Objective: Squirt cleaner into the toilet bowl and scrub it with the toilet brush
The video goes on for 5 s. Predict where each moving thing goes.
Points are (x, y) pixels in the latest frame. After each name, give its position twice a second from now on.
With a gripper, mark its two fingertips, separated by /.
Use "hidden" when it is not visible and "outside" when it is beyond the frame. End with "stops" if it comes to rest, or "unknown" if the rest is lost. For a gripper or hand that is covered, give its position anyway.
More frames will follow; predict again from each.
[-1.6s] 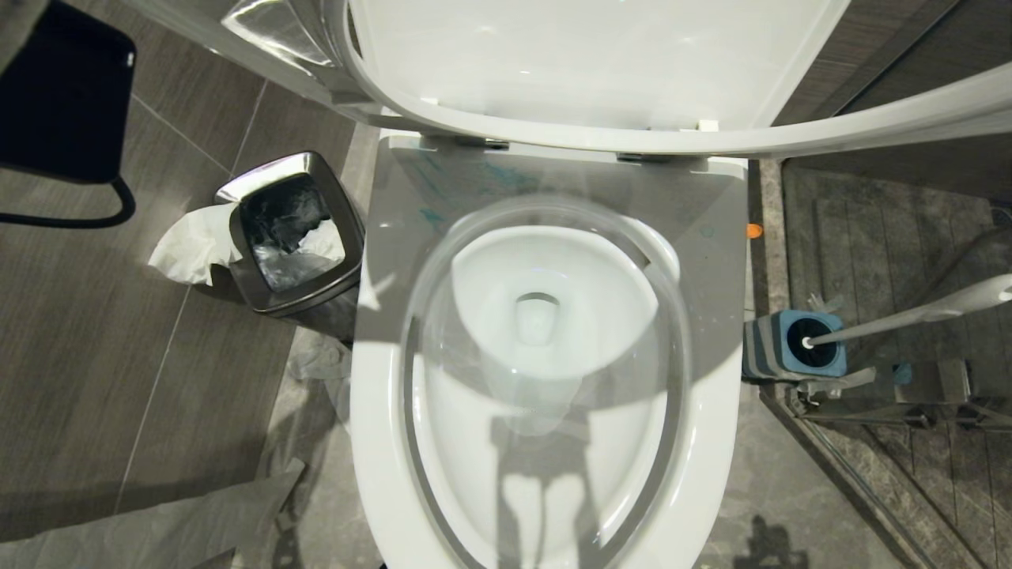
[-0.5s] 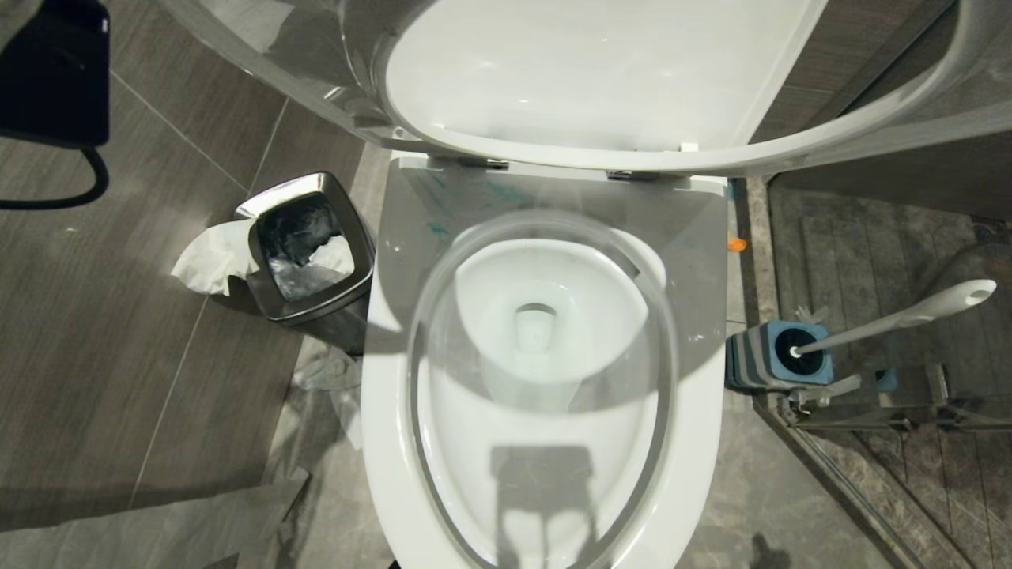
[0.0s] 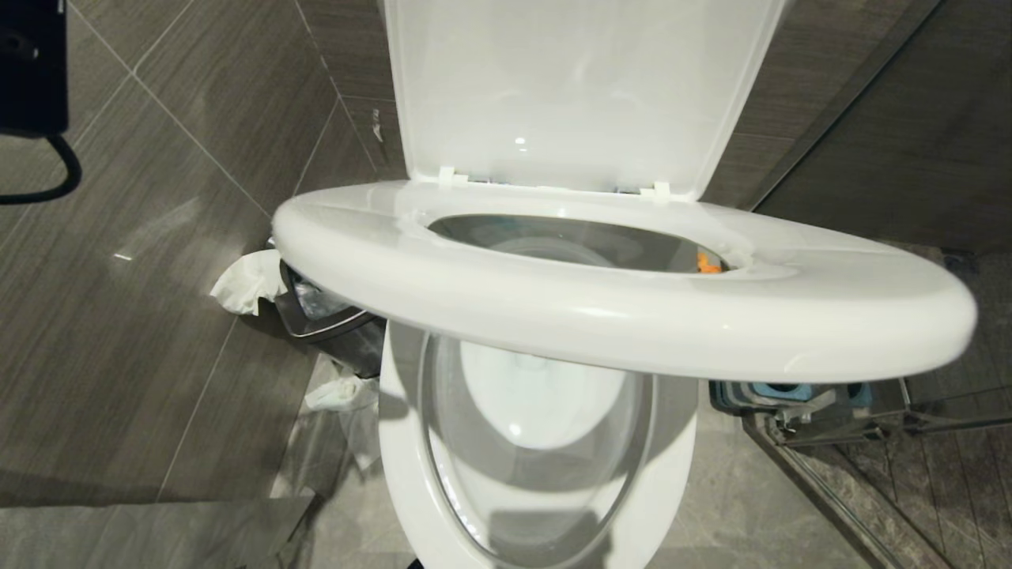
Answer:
white toilet seat ring: (609, 272) (598, 296) (586, 319) (580, 340) (576, 356) (572, 365) (569, 374) (568, 381) (566, 385) (564, 390) (562, 394)
robot's left gripper: outside outside outside outside outside outside outside outside outside outside (410, 7)/(412, 7)

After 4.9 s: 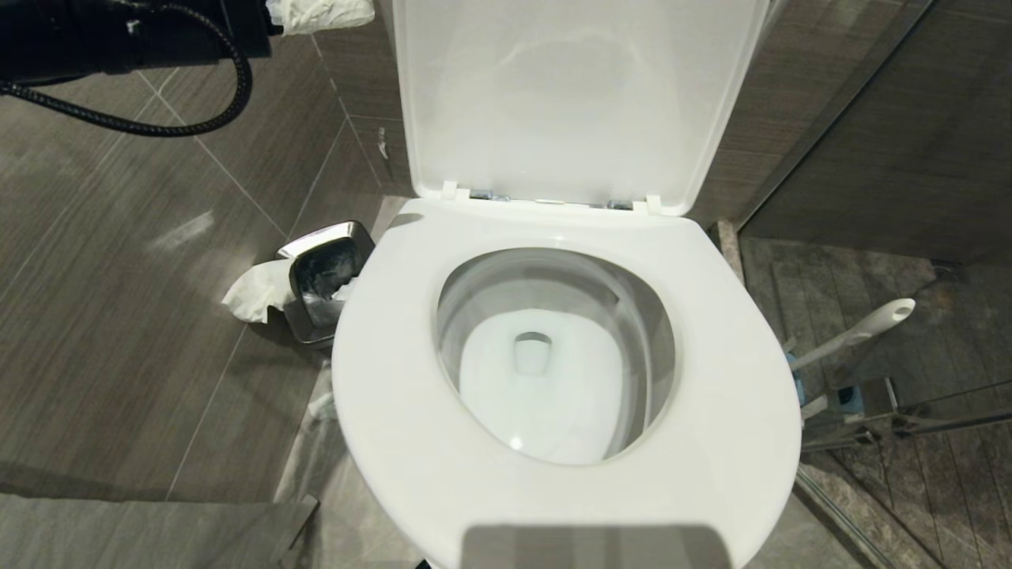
white toilet seat ring: (563, 394) (553, 399) (544, 405) stops
robot's left gripper: outside (432, 239)/(434, 239) (423, 422)/(424, 423) (440, 437)/(442, 438) (412, 165)/(413, 165) (337, 90)/(338, 90) (334, 79)/(336, 79) (328, 77)/(330, 77) (325, 75)/(327, 75) (321, 74)/(323, 75) (314, 77)/(316, 77)

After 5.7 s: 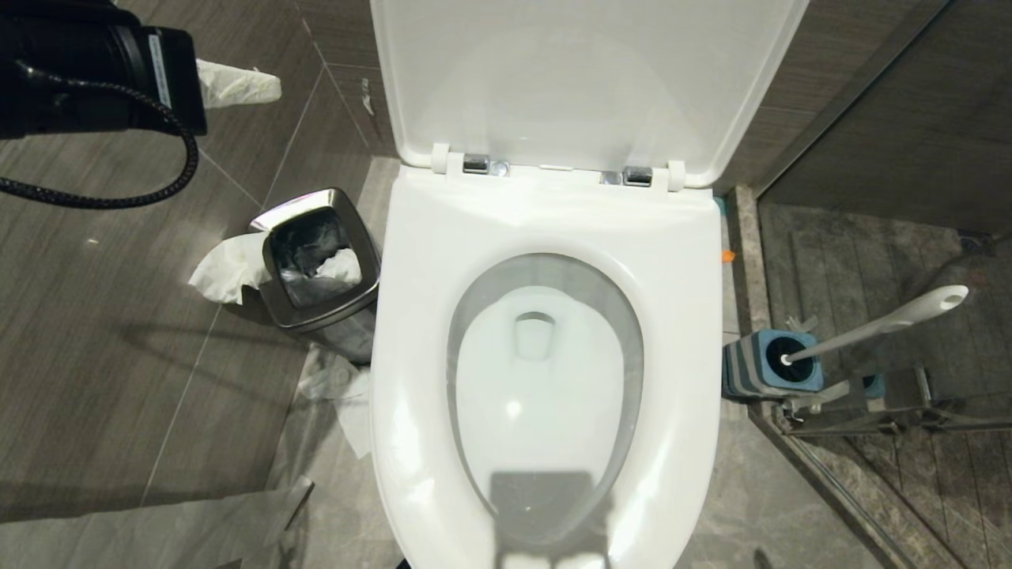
white toilet seat ring: (547, 398) (547, 400) (548, 426) (549, 448) (550, 458) stops
white toilet lid: (579, 63) (579, 64) (586, 75) (591, 84) (595, 89) (595, 89) (595, 89) (596, 89) (602, 88) (612, 86) (625, 82)
robot's left gripper: (308, 75)/(310, 75) (302, 77)/(304, 77) (297, 79)/(299, 79) (290, 75)/(292, 76) (293, 20)/(295, 20) outside outside outside outside outside outside

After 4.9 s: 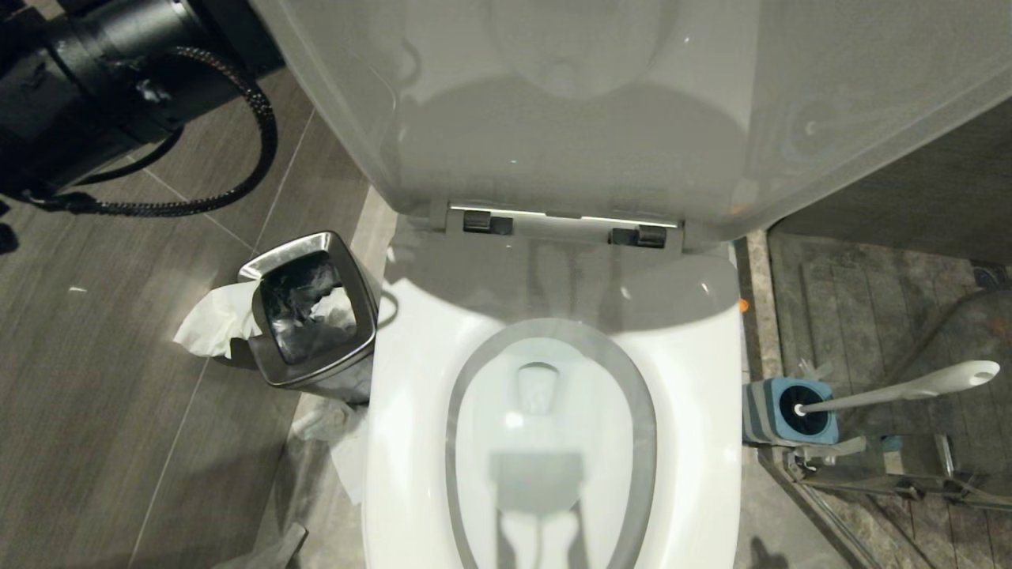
white toilet lid: (625, 82) (624, 79) (621, 79) (616, 79) (605, 68) (606, 72) (620, 92) (619, 150) (597, 205) (584, 234) (576, 334)
robot's left gripper: outside outside outside outside outside outside outside outside outside outside (431, 221)/(432, 221)

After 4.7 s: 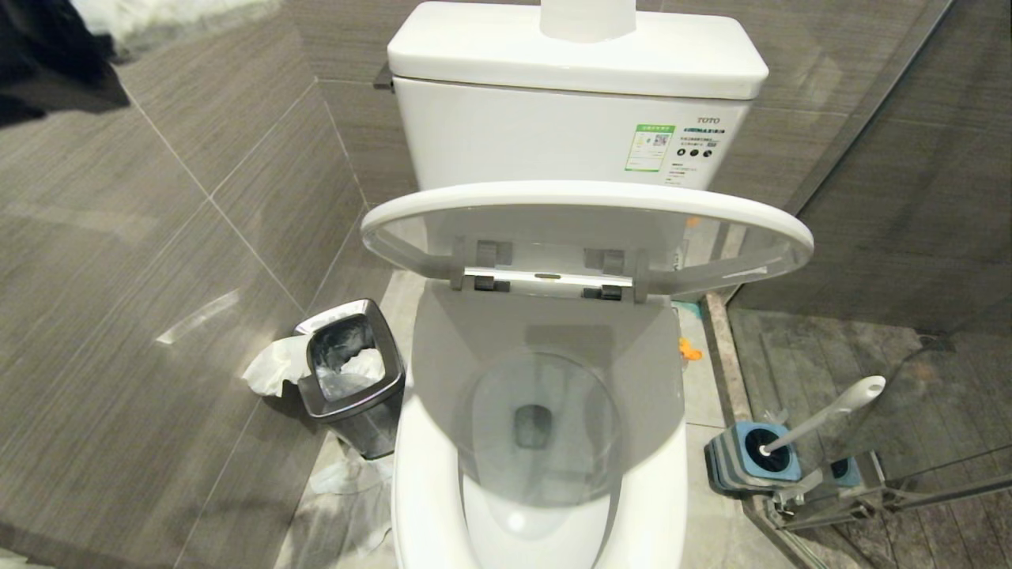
white toilet lid: (584, 239) (572, 382) (557, 438) (557, 439) (555, 441) (555, 442) (549, 447) stops
robot's left gripper: outside (444, 316)/(445, 318) outside (380, 546)/(381, 548) (383, 362)/(384, 362) (438, 359)/(439, 360) (435, 507)/(436, 509) outside (458, 560)/(459, 562) (453, 357)/(455, 358) (480, 39)/(483, 37)

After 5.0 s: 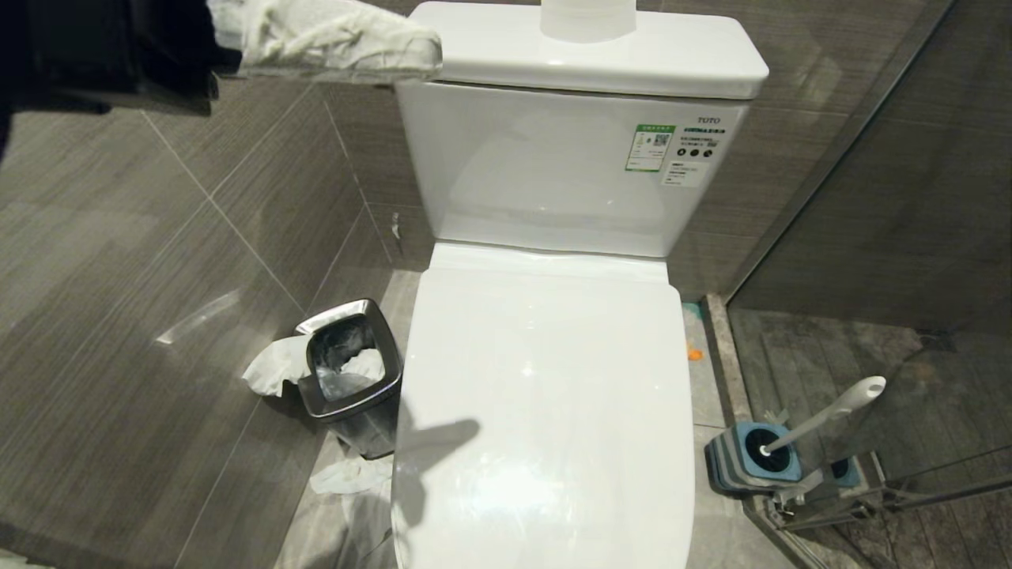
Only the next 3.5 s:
robot's left gripper: (480, 39)/(483, 37) outside outside outside outside outside stops

